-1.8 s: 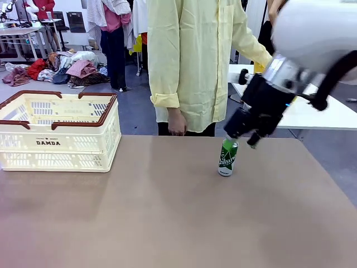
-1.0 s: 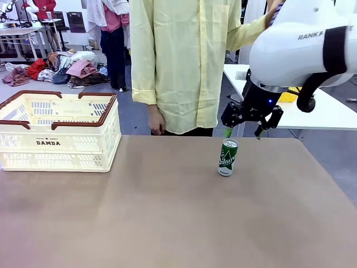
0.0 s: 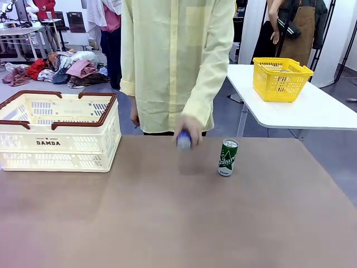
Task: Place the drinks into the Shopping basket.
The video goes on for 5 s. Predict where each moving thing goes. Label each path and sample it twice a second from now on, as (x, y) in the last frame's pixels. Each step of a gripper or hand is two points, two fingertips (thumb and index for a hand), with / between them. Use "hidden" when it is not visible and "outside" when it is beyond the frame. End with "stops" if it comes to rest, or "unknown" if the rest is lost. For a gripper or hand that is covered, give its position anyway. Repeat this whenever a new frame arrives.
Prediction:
blue drink can: (185, 139) (182, 151) (180, 164) (178, 174) stops
hand on the left: (139, 124)/(137, 126) (141, 124)/(138, 126) (143, 124)/(140, 126) (146, 124)/(142, 126) (151, 125)/(147, 127) (156, 126)/(153, 128) (158, 125)/(154, 128) (154, 123)/(150, 125) (152, 125)/(148, 127) (150, 127)/(146, 129) (149, 127)/(145, 129)
hand on the right: (175, 141)/(194, 146) (190, 136)/(203, 141) (205, 130)/(212, 136) (218, 126)/(220, 132) (220, 127)/(223, 133) (223, 128)/(225, 133) (224, 129)/(226, 133) outside outside (214, 129)/(216, 133) (213, 129)/(215, 133)
robot's right gripper: outside outside outside (353, 144)/(325, 121) (291, 125)/(259, 116) (256, 133)/(226, 129) (246, 145)/(219, 139) (246, 152)/(220, 147) (244, 154)/(220, 149) (240, 156)/(222, 152) (238, 156)/(223, 153)

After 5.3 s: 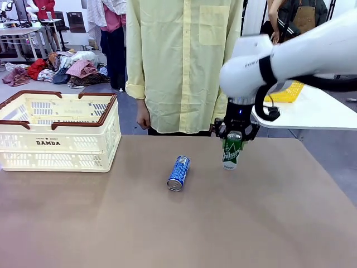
green Chilsung soda can: (232, 150) (245, 122) (243, 124) (193, 116) (145, 133) (135, 150) (136, 164) stops
robot's right gripper: (241, 148)/(226, 146) (255, 118)/(237, 117) (254, 122)/(236, 120) (201, 108)/(184, 107) (150, 125)/(134, 130) (137, 147)/(123, 153) (142, 158)/(128, 164) (145, 156)/(127, 163) (156, 128)/(132, 134) (204, 108)/(183, 100) (283, 122)/(272, 94)

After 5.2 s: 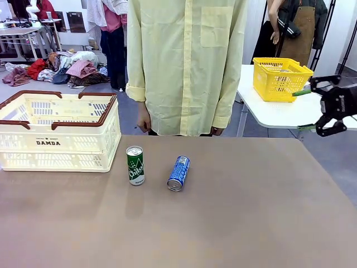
robot's left gripper: outside outside outside (68, 82)/(47, 99) (150, 123)/(122, 124) (144, 133)/(116, 134) (149, 135)/(121, 136) (147, 146)/(120, 148) (151, 159)/(125, 160) (152, 159)/(126, 160) (146, 160)/(129, 161)

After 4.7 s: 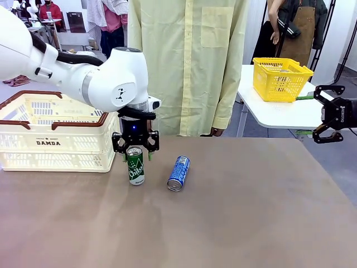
green Chilsung soda can: (136, 166) (134, 155) (131, 144) (129, 132) (129, 126) (111, 95) (88, 85) (79, 111) (70, 136) stops
robot's left gripper: (150, 159)/(126, 160) (145, 161)/(129, 161) (147, 156)/(131, 156) (138, 126)/(121, 126) (142, 132)/(126, 132) (115, 78)/(100, 80) (86, 76)/(73, 81) (78, 112)/(64, 115) (74, 129)/(59, 131) (77, 132)/(62, 133) (80, 128)/(57, 130)

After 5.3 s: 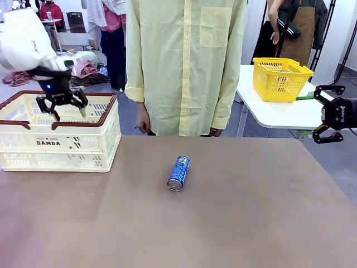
blue drink can: (282, 83) (282, 83) (282, 83) (282, 83) (282, 83) (282, 83) (282, 83) (282, 83) (282, 83) (282, 83) (283, 75)
hand on the left: (149, 131)/(144, 133) (149, 131)/(144, 133) (149, 131)/(144, 133) (149, 131)/(144, 133) (149, 131)/(145, 133) (150, 131)/(145, 132) (157, 132)/(152, 134) (168, 133)/(162, 135) (180, 133)/(176, 135) (176, 131)/(171, 133) (172, 130)/(167, 133)
hand on the right: (210, 132)/(213, 136) (210, 132)/(213, 136) (210, 132)/(213, 136) (210, 132)/(213, 136) (210, 132)/(213, 136) (211, 132)/(213, 135) (215, 127)/(217, 130) (227, 111)/(229, 113) (255, 61)/(262, 58) (277, 70)/(285, 69) (279, 69)/(288, 67)
robot's left gripper: (82, 120)/(58, 123) (78, 72)/(58, 84) outside/(14, 85) outside outside outside outside outside/(8, 105) (116, 94)/(100, 109) (171, 150)/(145, 146) (174, 161)/(149, 155)

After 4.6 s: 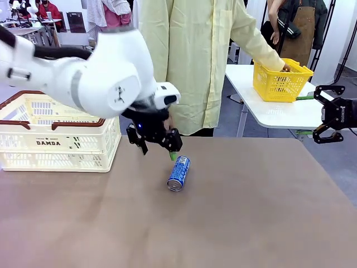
blue drink can: (282, 83) (285, 69) (286, 50) (242, 88) (220, 130) (223, 144) (226, 157) (229, 171) stops
hand on the left: (175, 130)/(170, 133) (172, 130)/(167, 133) outside outside (142, 123)/(138, 126) (142, 123)/(139, 125) (142, 123)/(139, 125) (142, 123)/(139, 125) (142, 123)/(139, 125) (145, 125)/(142, 127) (152, 127)/(148, 129)
hand on the right: (282, 72)/(289, 71) (282, 63)/(291, 60) (281, 45)/(294, 39) (237, 77)/(251, 79) (216, 116)/(225, 124) (218, 129)/(227, 138) (221, 142)/(229, 153) (224, 155)/(232, 168) (226, 149)/(235, 161) (231, 116)/(243, 121) (218, 124)/(220, 127)
robot's left gripper: (172, 156)/(147, 151) (175, 160)/(149, 155) (186, 164)/(160, 161) (195, 170)/(170, 167) (177, 147)/(152, 148) (177, 147)/(152, 148) (177, 147)/(152, 149) (168, 106)/(147, 114) (82, 116)/(70, 129) (88, 120)/(77, 132) (121, 113)/(104, 122)

